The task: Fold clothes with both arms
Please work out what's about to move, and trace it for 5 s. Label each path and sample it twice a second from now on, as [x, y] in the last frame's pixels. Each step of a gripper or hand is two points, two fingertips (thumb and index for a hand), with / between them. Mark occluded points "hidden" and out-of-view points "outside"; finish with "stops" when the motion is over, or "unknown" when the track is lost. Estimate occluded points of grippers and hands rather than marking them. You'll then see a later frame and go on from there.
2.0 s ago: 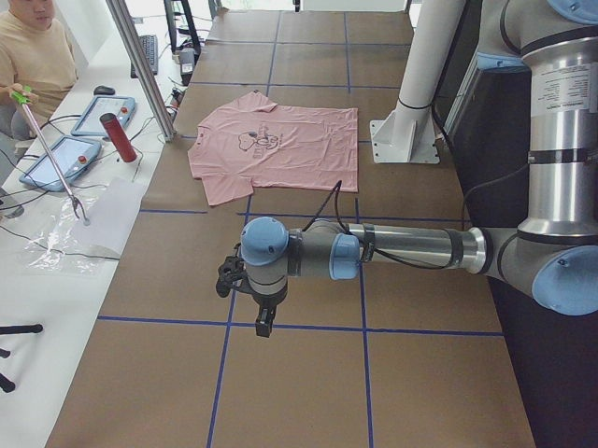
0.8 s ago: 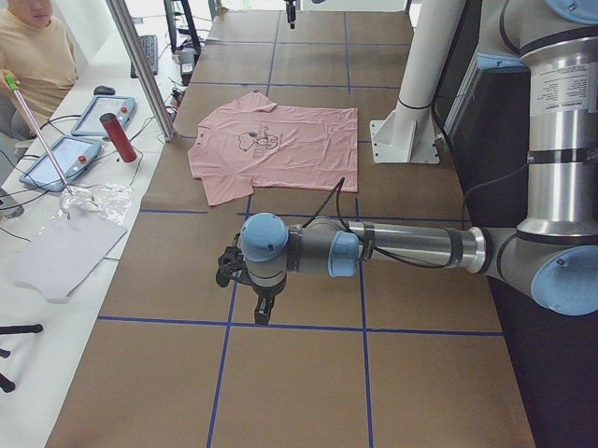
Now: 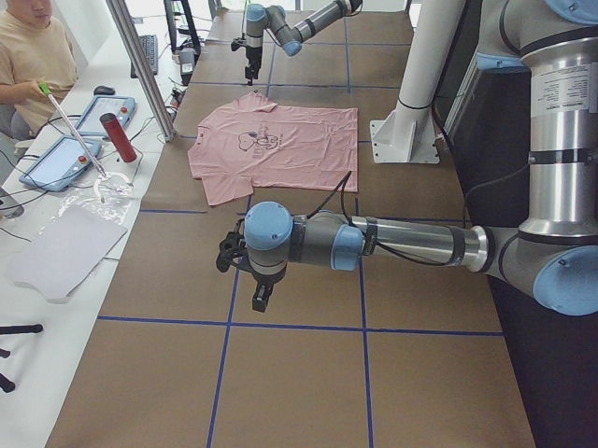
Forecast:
reacher tool with green handle: [80, 140] [97, 141] [103, 143] [102, 144] [102, 145] [96, 150] [97, 151] [100, 151] stops
hand on the left: [43, 84]/[49, 93] [57, 91]/[63, 102] [63, 94]/[69, 105] [64, 94]/[71, 106] [65, 94]/[73, 106] [68, 94]/[74, 105] [68, 89]/[73, 99] [66, 83]/[71, 91] [62, 77]/[66, 85] [52, 72]/[57, 78] [46, 119]/[47, 128]
hand on the right: outside outside outside outside outside outside outside outside [68, 73]/[69, 74] [58, 62]/[48, 57] [62, 64]/[55, 59]
robot's left gripper: [264, 303]/[274, 271] [264, 304]/[275, 271] [266, 304]/[277, 271] [267, 304]/[278, 271] [269, 300]/[280, 267] [269, 299]/[280, 266] [268, 296]/[278, 263] [264, 283]/[276, 251] [259, 251]/[271, 222] [259, 216]/[265, 191] [236, 207]/[242, 183]
robot's right gripper: [251, 85]/[257, 79] [251, 93]/[256, 87] [253, 94]/[257, 89] [255, 93]/[255, 93] [253, 99]/[253, 99] [247, 113]/[247, 113] [242, 116]/[242, 115] [237, 115]/[243, 110] [248, 93]/[256, 88] [263, 64]/[272, 62] [272, 52]/[277, 50]

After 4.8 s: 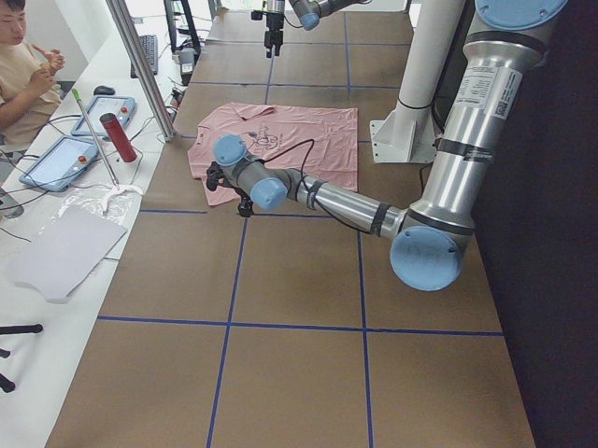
clear plastic bag: [93, 206] [93, 206] [76, 206] [57, 206] [43, 146] [46, 50] [67, 34] [80, 48] [88, 61] [89, 71] [84, 72]
white sheet: [66, 252] [66, 252] [54, 238] [41, 222] [35, 150] [45, 50] [65, 35] [78, 49] [87, 62] [89, 71] [84, 72]
hand on the left: [47, 69]/[52, 75] [45, 184]/[40, 196] [39, 183]/[34, 194] [33, 171]/[28, 179] [30, 164]/[24, 171] outside [53, 65]/[57, 70] [63, 77]/[68, 81] [68, 85]/[73, 88] [63, 83]/[69, 87] [62, 76]/[67, 80]
hand on the right: [52, 56]/[36, 47] [75, 75]/[80, 76] [78, 80]/[86, 81] [80, 84]/[88, 84] [79, 84]/[87, 84] [77, 74]/[84, 76] [78, 58]/[86, 59] [83, 44]/[93, 44] [87, 41]/[98, 40] [90, 57]/[99, 57] [88, 56]/[96, 55]
robot's left gripper: [246, 211]/[252, 186] [227, 212]/[233, 189] [223, 216]/[230, 193] [221, 211]/[229, 190] [215, 210]/[223, 194] [210, 212]/[217, 198] [209, 212]/[216, 201] [210, 209]/[215, 199] [210, 208]/[214, 200] [211, 195]/[211, 194] [232, 165]/[232, 165]
robot's right gripper: [272, 57]/[278, 55] [269, 46]/[274, 44] [267, 42]/[272, 40] [268, 40]/[272, 37] [273, 36]/[276, 33] stops

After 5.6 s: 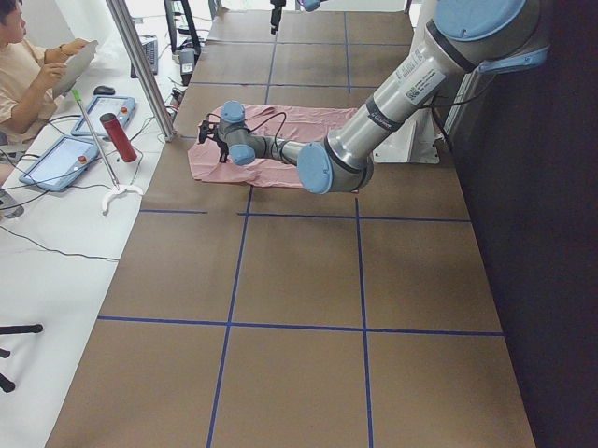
clear plastic bag: [75, 69] [90, 67] [84, 67] [80, 66] [81, 64] [83, 58] [84, 57] [84, 58] [85, 60] [86, 63] [64, 83]
white sheet: [75, 69] [88, 70] [84, 68] [80, 67] [81, 64] [82, 59] [83, 57] [84, 58] [85, 60] [86, 63] [64, 83]
hand on the left: [62, 65]/[66, 69] [70, 79]/[77, 83] [76, 78]/[83, 82] [83, 76]/[91, 79] [84, 74]/[92, 77] [74, 71]/[82, 73] [72, 69]/[79, 72] [75, 69]/[81, 71] [80, 70]/[87, 73] [86, 74]/[95, 76] [55, 89]/[64, 91]
hand on the right: [82, 48]/[91, 43] [87, 52]/[96, 51] [90, 53]/[99, 51] [91, 52]/[100, 50] [87, 50]/[96, 50] [80, 48]/[88, 48] [75, 49]/[83, 48] [72, 53]/[80, 50] [72, 57]/[80, 54] [73, 62]/[81, 60] [60, 67]/[67, 68]
robot's left gripper: [224, 160]/[224, 159] [224, 159]/[225, 155] [247, 159]/[250, 145] [263, 165]/[266, 148] [264, 168]/[267, 150] [264, 171]/[267, 151] [264, 171]/[267, 152] [264, 172]/[267, 152] [265, 174]/[268, 155] [278, 171]/[278, 151] [316, 177]/[314, 158]
robot's right gripper: [273, 35]/[276, 32] [273, 39]/[276, 36] [289, 69]/[295, 65] [324, 94]/[332, 89] [347, 105]/[354, 100] [355, 110]/[362, 106] [355, 113]/[362, 108] [355, 112]/[361, 108] [357, 110]/[357, 110] [356, 106]/[356, 106] [357, 105]/[357, 105]

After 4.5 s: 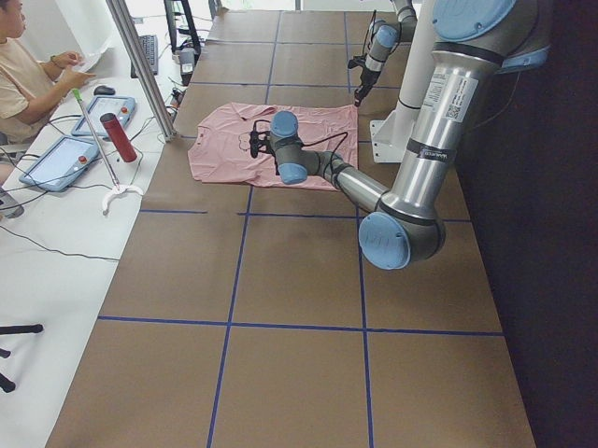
clear plastic bag: [86, 63] [63, 83] [43, 105] [44, 157] [46, 209] [47, 257] stops
white sheet: [86, 63] [63, 83] [43, 106] [42, 160] [42, 214] [41, 263] stops
hand on the left: [86, 74]/[95, 76] [55, 89]/[63, 92] [27, 102]/[35, 106] [40, 94]/[47, 99] [53, 86]/[59, 92] [66, 79]/[70, 86] [68, 78]/[72, 85] [70, 77]/[74, 84] outside outside [64, 62]/[69, 69]
hand on the right: [73, 63]/[81, 60] [60, 67]/[67, 69] [49, 71]/[55, 77] [55, 74]/[61, 79] [62, 77]/[67, 82] [67, 80]/[73, 84] outside outside outside [72, 78]/[78, 77] [71, 79]/[76, 79]
robot's left gripper: [278, 171]/[278, 151] [317, 177]/[315, 158] [344, 190]/[339, 171] [351, 189]/[345, 171] [355, 186]/[348, 170] [358, 194]/[352, 179] [358, 194]/[354, 185] [357, 183]/[357, 183] [372, 162]/[371, 162] [371, 156]/[371, 155] [321, 157]/[321, 157]
robot's right gripper: [356, 106]/[356, 106] [357, 105]/[357, 105] [357, 105]/[357, 105] [356, 104]/[356, 104] [356, 104]/[357, 104] [356, 104]/[357, 104] [356, 104]/[356, 104] [356, 104]/[356, 104] [361, 94]/[361, 94] [354, 82]/[354, 82] [314, 88]/[314, 88]

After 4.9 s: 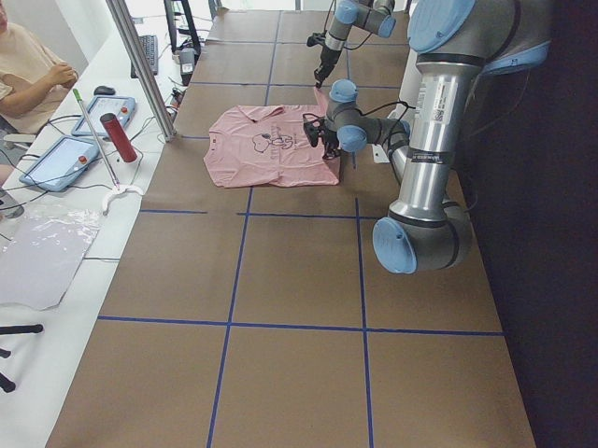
pink t-shirt: [273, 145] [264, 146] [255, 147] [253, 147] stops
hand on the left: [69, 66]/[75, 75] [40, 42]/[40, 42] [13, 20]/[7, 13] [12, 20]/[7, 12] [12, 19]/[6, 12] [25, 33]/[24, 31] [55, 62]/[62, 72] [57, 66]/[65, 74] stops
robot's left gripper: [331, 156]/[331, 156] [274, 163]/[274, 163] [242, 176]/[241, 176] [234, 178]/[234, 177] [228, 178]/[228, 178] [227, 179]/[227, 178] [226, 180]/[226, 179] [226, 180]/[225, 180] [225, 181]/[225, 176] [225, 176]/[224, 167] [228, 178]/[227, 169]
robot's right gripper: [321, 87]/[321, 87] [284, 94]/[284, 94] [259, 96]/[259, 96] [249, 101]/[249, 101] [242, 98]/[242, 98] [239, 99]/[239, 99] [234, 97]/[234, 97] [237, 101]/[237, 101] [237, 105]/[240, 101] [244, 101]/[249, 95] [278, 102]/[284, 96]

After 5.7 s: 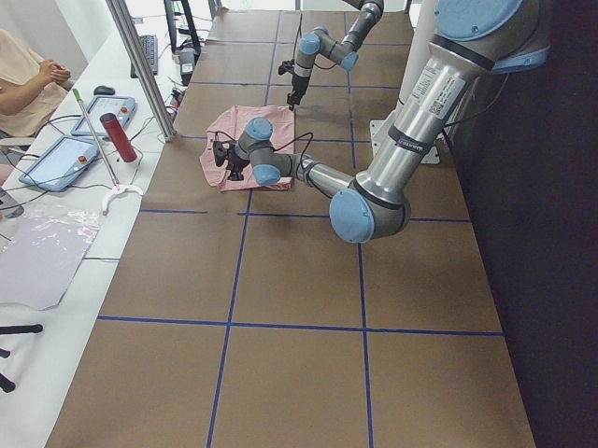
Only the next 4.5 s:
pink t-shirt: [249, 148] [252, 147] [254, 145] [266, 141] [302, 129] [326, 122] [324, 125] stops
hand on the left: [58, 65]/[65, 73] [61, 71]/[67, 78] [63, 76]/[69, 82] [65, 81]/[71, 86] [65, 83]/[72, 87] [65, 85]/[72, 88] [65, 85]/[72, 88] [65, 85]/[72, 88] outside outside
robot's left gripper: [230, 179]/[228, 170] [230, 180]/[229, 170] [230, 180]/[229, 171] [230, 179]/[229, 170] [234, 165]/[233, 156] [250, 154]/[249, 144] [294, 162]/[288, 146] [325, 162]/[317, 149] [326, 169]/[319, 158] [326, 171]/[321, 163]
robot's right gripper: [291, 110]/[297, 105] [292, 112]/[297, 107] [294, 109]/[294, 109] [313, 99]/[313, 99] [363, 93]/[363, 93] [383, 92]/[384, 91] [373, 93]/[378, 85] [343, 87]/[352, 80] [337, 89]/[346, 82] [337, 88]/[345, 82]

